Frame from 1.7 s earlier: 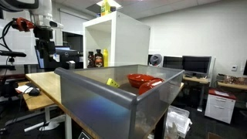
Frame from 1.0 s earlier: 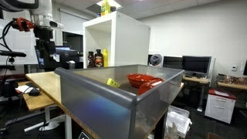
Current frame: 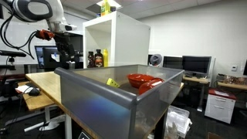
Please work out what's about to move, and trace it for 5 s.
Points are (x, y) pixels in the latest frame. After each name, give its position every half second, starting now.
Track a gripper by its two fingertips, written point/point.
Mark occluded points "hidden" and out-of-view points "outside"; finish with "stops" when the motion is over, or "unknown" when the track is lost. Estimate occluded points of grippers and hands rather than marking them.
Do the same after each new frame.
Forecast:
gripper: (73, 62)/(65, 59) (83, 61)/(76, 59) (91, 60)/(84, 59) (98, 61)/(90, 59) (102, 62)/(95, 61) (104, 63)/(97, 62) (104, 63)/(97, 62) (107, 63)/(100, 62) (110, 63)/(103, 62) (112, 63)/(105, 62) (113, 63)/(107, 62)

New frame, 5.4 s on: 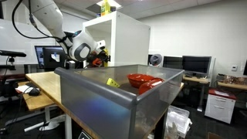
gripper: (114, 63)/(107, 62) (116, 62)/(110, 61) (116, 62)/(112, 61) (117, 61)/(113, 60) (117, 59)/(113, 59) (117, 60)/(114, 59) (115, 63)/(113, 63) (114, 65)/(114, 65) (114, 66)/(113, 65) (115, 65)/(111, 65) (114, 63)/(108, 62)

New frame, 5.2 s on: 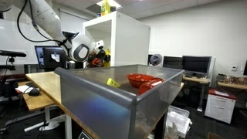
gripper: (115, 63)/(108, 62) (115, 62)/(109, 61) (116, 62)/(110, 61) (116, 62)/(110, 61) (117, 62)/(111, 61) (118, 62)/(112, 61) (118, 62)/(112, 61) (119, 63)/(114, 62) stops

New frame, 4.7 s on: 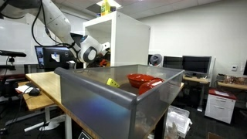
small red box: hidden hidden hidden hidden hidden (106, 63) (102, 65) (98, 66) (94, 67) (89, 68) (85, 70)
gripper: (119, 63)/(115, 62) (118, 63)/(114, 62) (117, 63)/(113, 62) (115, 62)/(111, 61) (112, 61)/(108, 60) (110, 61)/(105, 60) (106, 64)/(101, 63) (104, 64)/(99, 64) (99, 64)/(95, 64) (93, 70)/(89, 69) (89, 70)/(85, 69)

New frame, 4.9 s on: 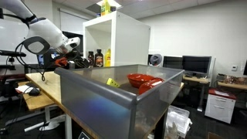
small red box: (86, 69) (83, 71) (81, 71) stops
gripper: (91, 70)/(87, 69) (87, 70)/(82, 69) (87, 66)/(79, 65) (83, 60)/(75, 61) (82, 53)/(74, 54) (80, 57)/(71, 57) (84, 62)/(75, 61) (86, 65)/(77, 65) (87, 67)/(78, 67) (87, 69)/(78, 68) (85, 71)/(79, 71)

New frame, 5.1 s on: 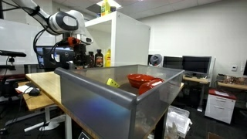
small red box: (81, 71) (83, 60) (81, 47) (80, 39) (82, 32) (82, 27) (83, 24) (84, 24) (86, 34) (89, 46) (91, 56)
gripper: (85, 71)/(79, 71) (87, 64)/(81, 64) (86, 47)/(80, 48) (84, 37)/(78, 38) (86, 30)/(80, 31) (86, 25)/(80, 26) (87, 21)/(81, 23) (87, 21)/(81, 23) (89, 31)/(83, 33) (93, 44)/(87, 45) (96, 51)/(90, 52)

